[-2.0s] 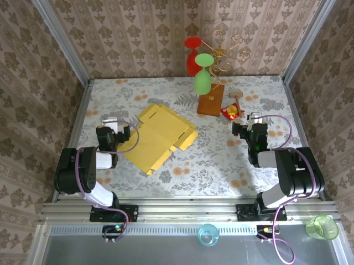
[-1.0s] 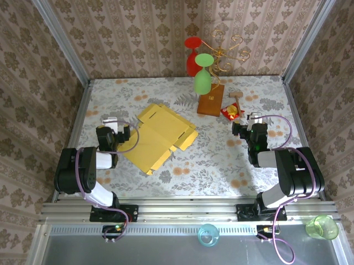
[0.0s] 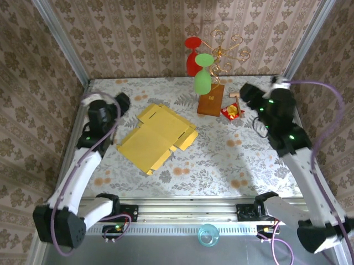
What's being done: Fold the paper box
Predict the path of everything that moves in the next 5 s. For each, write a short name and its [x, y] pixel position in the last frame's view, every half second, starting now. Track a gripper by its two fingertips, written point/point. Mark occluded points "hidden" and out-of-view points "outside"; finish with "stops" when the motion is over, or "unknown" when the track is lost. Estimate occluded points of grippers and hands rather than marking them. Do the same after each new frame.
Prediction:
yellow and white paper box: [158, 137] [158, 137] [158, 138] [160, 139] [163, 136] [168, 129] [167, 128] [167, 127] [167, 125] [163, 123] [161, 121]
robot's left gripper: [109, 107]/[123, 96] [143, 155]/[148, 149] [132, 161]/[136, 155] [131, 163]/[135, 157] [132, 151]/[137, 145] [142, 140]/[148, 135] [157, 143]/[162, 139] [157, 142]/[162, 138] [156, 136]/[161, 128] [173, 148]/[175, 135] [174, 133]/[174, 133]
robot's right gripper: [246, 85]/[257, 91] [206, 121]/[213, 124] [191, 126]/[198, 130] [191, 134]/[198, 137] [198, 141]/[204, 145] [202, 138]/[209, 142] [198, 138]/[203, 142] [200, 139]/[200, 139] [199, 134]/[199, 134] [193, 133]/[193, 133] [192, 129]/[193, 131]

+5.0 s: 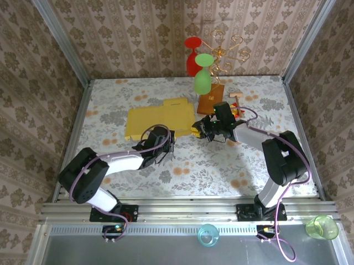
yellow and white paper box: [161, 121] [155, 120] [153, 122] [152, 123] [152, 123] [157, 122] [185, 119] [198, 122] [211, 125] [215, 137] [206, 145]
robot's left gripper: [174, 133]/[174, 133] [161, 127]/[161, 126] [160, 132]/[160, 131] [160, 131]/[160, 131] [160, 131]/[160, 131] [152, 137]/[153, 127] [127, 136]/[130, 124] [135, 131]/[139, 121] [136, 130]/[139, 121] [137, 128]/[141, 120] [163, 119]/[164, 114]
robot's right gripper: [192, 129]/[193, 131] [192, 109]/[195, 118] [184, 113]/[186, 121] [187, 116]/[188, 124] [184, 117]/[184, 119] [185, 114]/[185, 114] [209, 107]/[209, 107] [225, 106]/[225, 106] [232, 100]/[232, 100] [223, 100]/[223, 100] [208, 115]/[208, 115]

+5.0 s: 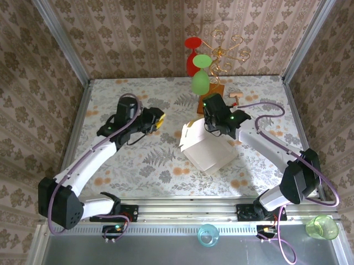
yellow and white paper box: [206, 145] [204, 144] [202, 144] [202, 144] [202, 144] [202, 145] [197, 145] [198, 146] [198, 145] [198, 143] [196, 142]
robot's left gripper: [162, 119]/[164, 114] [181, 119]/[182, 113] [171, 117]/[175, 109] [167, 134]/[179, 135] [173, 131]/[182, 134] [180, 132]/[180, 132] [172, 132]/[172, 132] [174, 132]/[174, 133] [173, 131]/[173, 132] [167, 126]/[171, 130] [156, 116]/[159, 113]
robot's right gripper: [208, 115]/[208, 115] [205, 112]/[205, 112] [205, 113]/[205, 113] [205, 112]/[205, 112] [205, 113]/[205, 113] [208, 114]/[208, 117] [221, 114]/[221, 128] [212, 110]/[211, 120] [210, 110]/[210, 115] [211, 113]/[211, 113] [213, 115]/[213, 115]

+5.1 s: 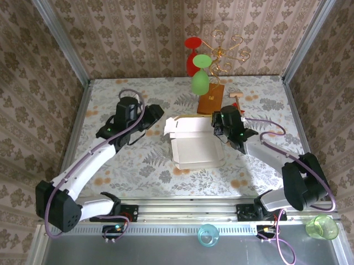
yellow and white paper box: [195, 141] [196, 143] [197, 142] [198, 141] [198, 140] [198, 136] [197, 135] [198, 134] [199, 134] [201, 137] [203, 142]
robot's left gripper: [159, 114]/[163, 110] [172, 116]/[176, 111] [178, 119]/[182, 114] [177, 118]/[181, 113] [149, 140]/[149, 139] [170, 140]/[171, 135] [168, 137]/[169, 132] [171, 132]/[172, 128] [176, 130]/[176, 125] [177, 135]/[180, 130] [166, 137]/[172, 133]
robot's right gripper: [213, 116]/[213, 116] [212, 116]/[212, 116] [211, 116]/[211, 116] [212, 116]/[212, 116] [216, 112]/[216, 112] [217, 111]/[217, 111] [218, 111]/[218, 111] [218, 111]/[218, 111] [218, 111]/[218, 111] [217, 111]/[217, 111] [216, 113]/[216, 113]

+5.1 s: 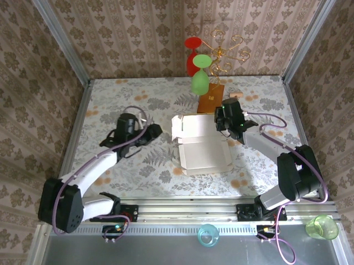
yellow and white paper box: [203, 144] [206, 144] [209, 145] [211, 145] [210, 144] [211, 144] [211, 144] [211, 145] [208, 145] [205, 145] [204, 145]
robot's left gripper: [158, 134]/[163, 131] [163, 134]/[168, 135] [174, 138]/[179, 140] [177, 139]/[182, 143] [179, 138]/[184, 142] [181, 138]/[187, 143] [181, 140]/[187, 144] [182, 140]/[188, 144] [181, 138]/[183, 139] [178, 136]/[178, 136] [176, 136]/[180, 136]
robot's right gripper: [216, 113]/[216, 113] [212, 112]/[212, 112] [212, 114]/[212, 114] [209, 113]/[209, 113] [208, 112]/[208, 112] [209, 114]/[209, 114] [210, 117]/[210, 117] [210, 118]/[210, 118] [209, 118]/[209, 118] stops

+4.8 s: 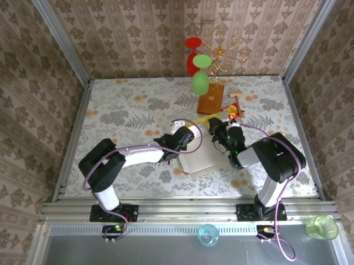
yellow and white paper box: [205, 145] [203, 146] [196, 143] [184, 139] [183, 141] [184, 143] [184, 142] [183, 137] [183, 139] stops
robot's left gripper: [177, 135]/[179, 136] [177, 136]/[177, 136] [173, 134]/[174, 134] [158, 128]/[158, 128] [160, 128]/[160, 128] [161, 127]/[161, 127] [162, 126]/[162, 126] [158, 123]/[158, 123] stops
robot's right gripper: [207, 119]/[207, 119] [207, 119]/[207, 119] [206, 117]/[205, 124] [222, 109]/[223, 119] [208, 102]/[210, 109] [204, 108]/[207, 115] [204, 111]/[204, 112] [214, 111]/[217, 120] [207, 124]/[212, 132] [200, 124]/[203, 129] [195, 123]/[198, 128]

